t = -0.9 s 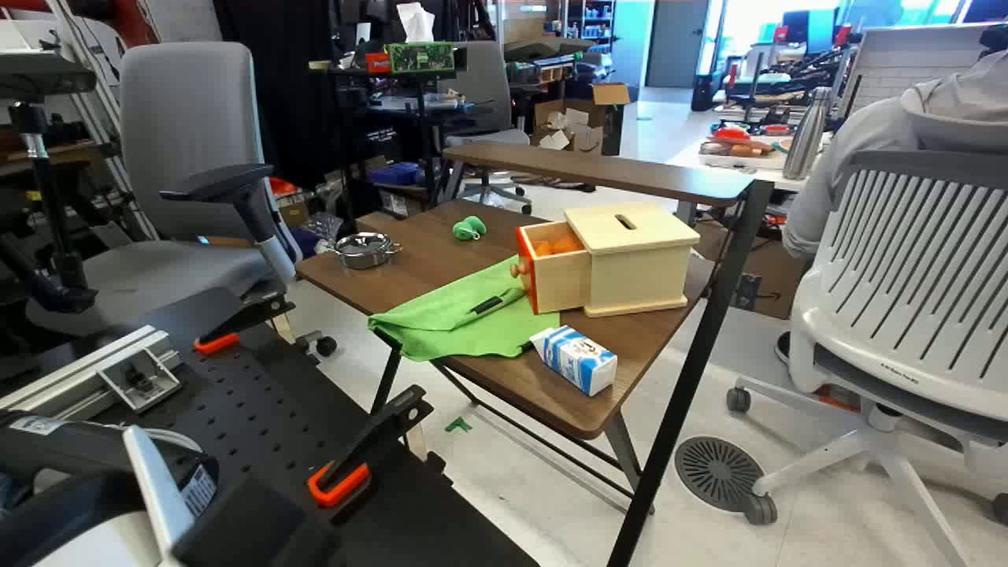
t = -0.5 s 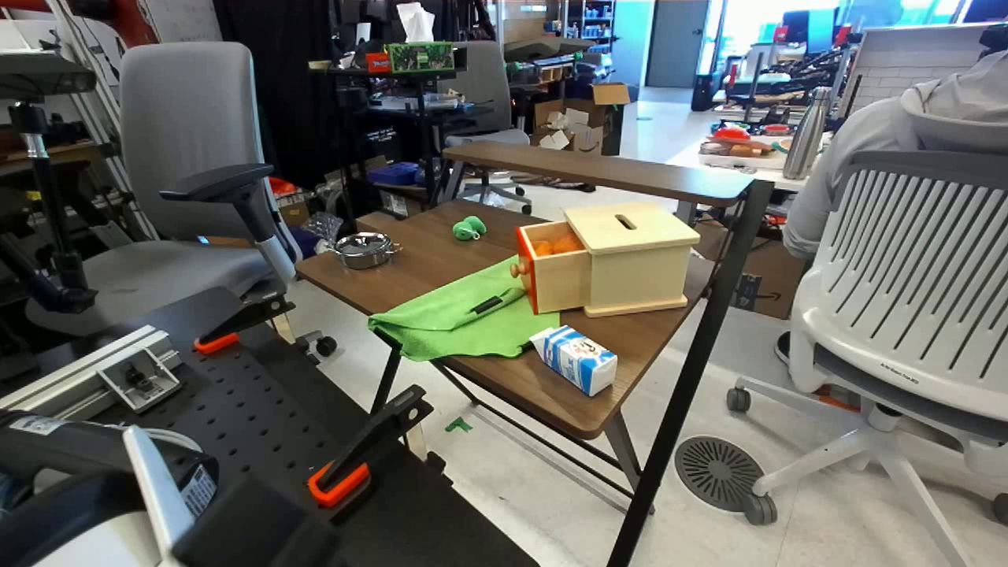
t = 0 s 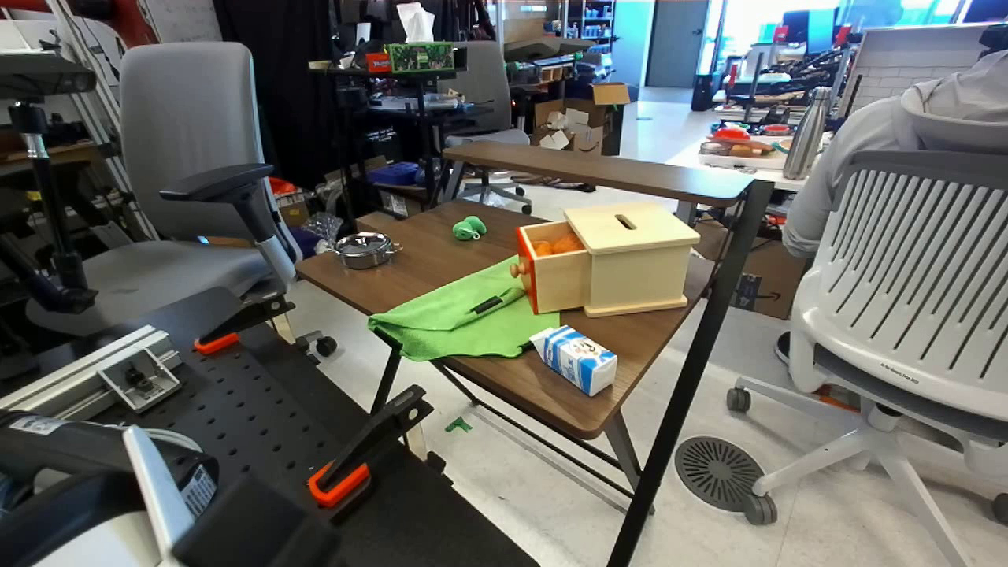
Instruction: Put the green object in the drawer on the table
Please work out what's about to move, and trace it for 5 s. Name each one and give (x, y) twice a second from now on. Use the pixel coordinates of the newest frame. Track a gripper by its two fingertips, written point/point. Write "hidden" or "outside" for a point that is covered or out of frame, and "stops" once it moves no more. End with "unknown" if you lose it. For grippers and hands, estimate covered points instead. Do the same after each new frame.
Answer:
gripper: outside (198, 0)/(205, 18) (329, 91)/(320, 83) (388, 159)/(373, 145) (413, 192)/(398, 177) (415, 193)/(400, 177) (414, 192)/(401, 174) (432, 204)/(418, 187) (445, 216)/(431, 198) (467, 222)/(453, 205) (470, 226)/(456, 209)

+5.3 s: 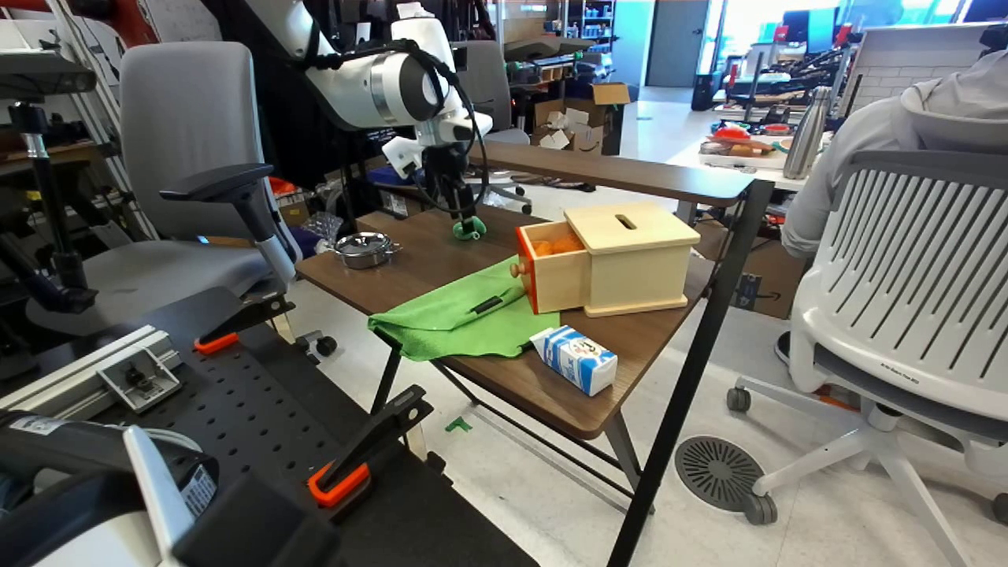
green plush toy: (469, 228) (469, 226) (469, 206) (472, 184) (487, 175) (523, 198) (533, 221) (540, 228) (549, 229) (552, 236) (553, 241)
gripper: (469, 231)/(458, 217) (466, 231)/(461, 226) (464, 214)/(462, 212) (463, 181)/(460, 178) (478, 177)/(475, 175) (525, 208)/(522, 205) (526, 228)/(523, 224) (534, 235)/(531, 231) (545, 235)/(542, 232) (548, 242)/(545, 238) (554, 242)/(543, 232)

